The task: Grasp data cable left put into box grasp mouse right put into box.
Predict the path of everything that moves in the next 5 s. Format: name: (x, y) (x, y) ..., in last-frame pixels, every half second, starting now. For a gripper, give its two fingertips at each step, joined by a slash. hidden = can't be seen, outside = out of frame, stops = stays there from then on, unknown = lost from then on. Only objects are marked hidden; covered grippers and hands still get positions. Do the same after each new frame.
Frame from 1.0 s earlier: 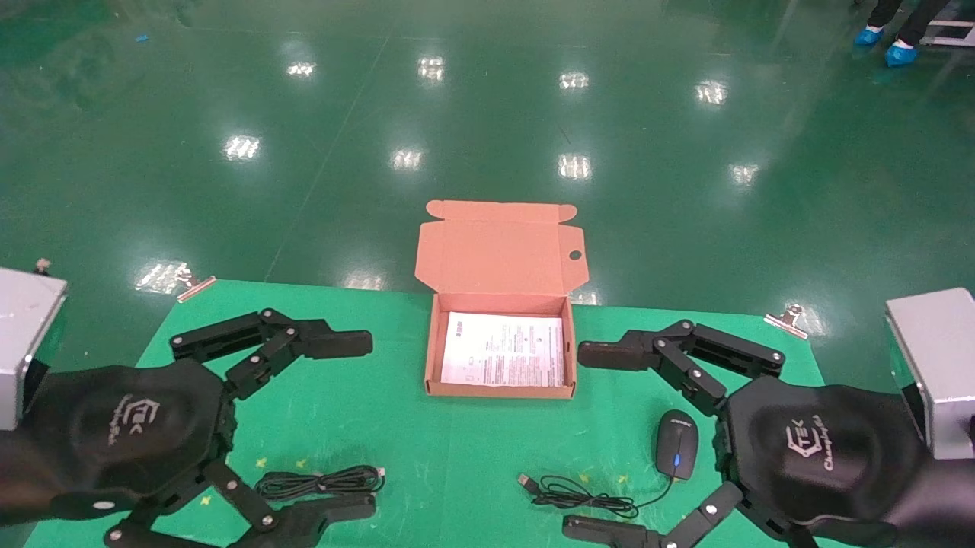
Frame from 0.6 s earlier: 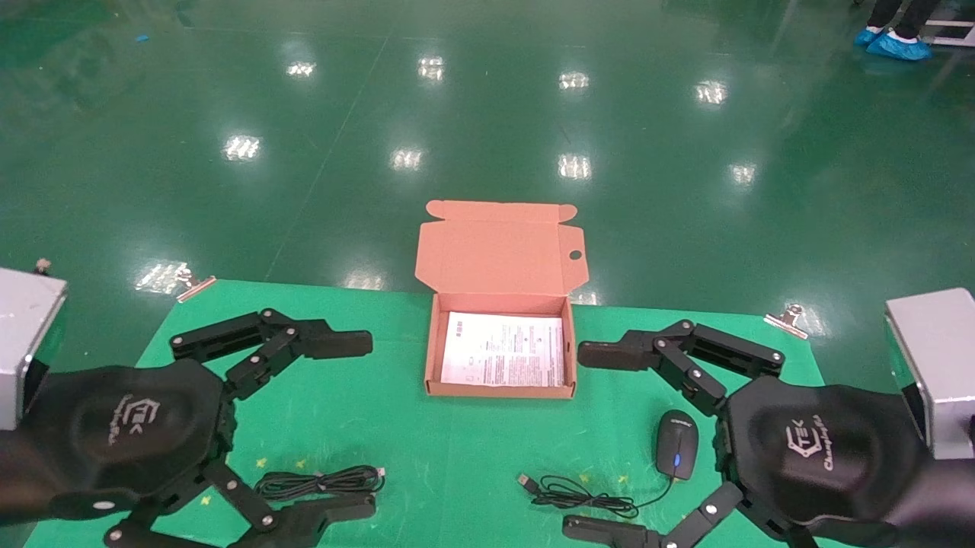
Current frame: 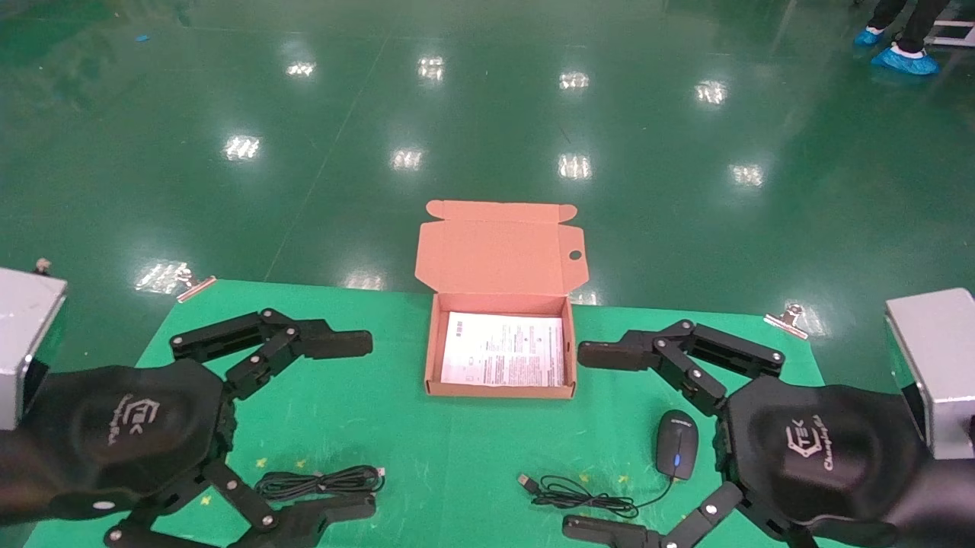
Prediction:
black coiled data cable: (321, 483) (321, 483) (321, 483) (321, 483) (321, 483) (321, 483) (321, 483) (321, 483) (322, 466) (323, 383) (324, 300)
black wired mouse: (675, 444) (675, 444) (675, 444) (675, 444) (675, 444) (675, 444) (675, 444) (675, 444) (669, 429) (641, 353) (612, 277)
robot's left gripper: (358, 490)/(358, 361) (364, 532)/(372, 416) outside/(331, 463) (273, 530)/(293, 460) (303, 522)/(307, 460) (309, 521)/(310, 462) (309, 521)/(310, 466) (312, 514)/(312, 474) (314, 503)/(314, 487) (307, 458)/(307, 450) (323, 318)/(322, 310)
robot's right gripper: (593, 503)/(597, 374) outside/(579, 434) outside/(617, 467) (670, 525)/(636, 459) (637, 538)/(620, 472) (621, 540)/(610, 477) (617, 538)/(608, 478) (614, 530)/(607, 486) (610, 516)/(607, 500) (624, 446)/(624, 442) (606, 229)/(607, 225)

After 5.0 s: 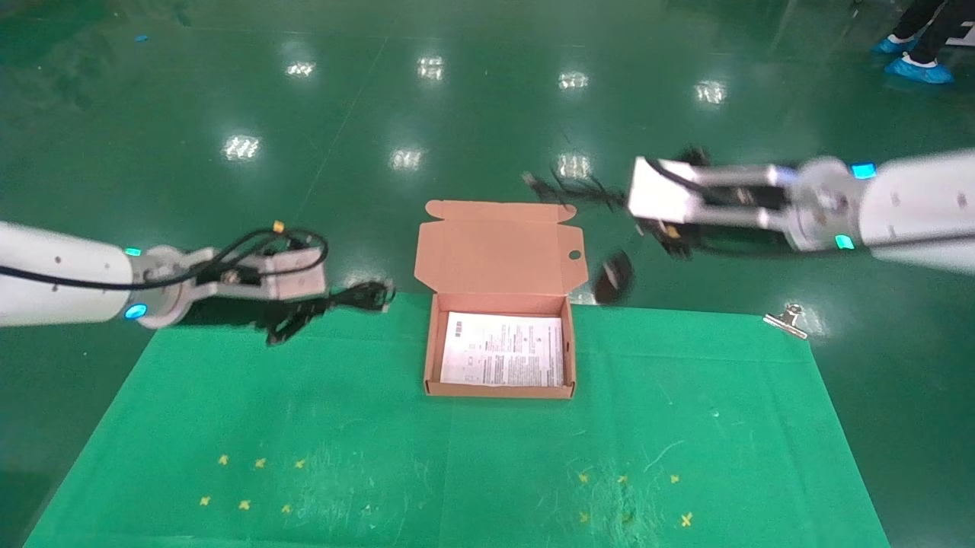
black coiled data cable: (324, 300) (350, 170) (321, 175) (281, 222) (283, 221) (299, 230) (377, 276) (459, 319) (493, 330) stops
black wired mouse: (612, 277) (501, 195) (521, 201) (492, 315) (456, 364) (465, 370) stops
robot's left gripper: (323, 318)/(322, 310) (342, 203)/(340, 195) (312, 203)/(310, 195) (275, 238)/(272, 231) (273, 239)/(271, 232) (278, 242)/(276, 234) (360, 282)/(359, 275) (441, 321)/(442, 314) (486, 339)/(487, 332) (487, 345)/(487, 335) (473, 278)/(471, 252)
robot's right gripper: (606, 229)/(607, 225) (503, 106)/(504, 102) (486, 138)/(486, 134) (469, 251)/(469, 247) (469, 308)/(470, 305) (495, 338)/(496, 335) (514, 331)/(518, 321) (590, 314)/(603, 286) (643, 324)/(666, 276) (648, 327)/(673, 272) (674, 264)/(700, 203)

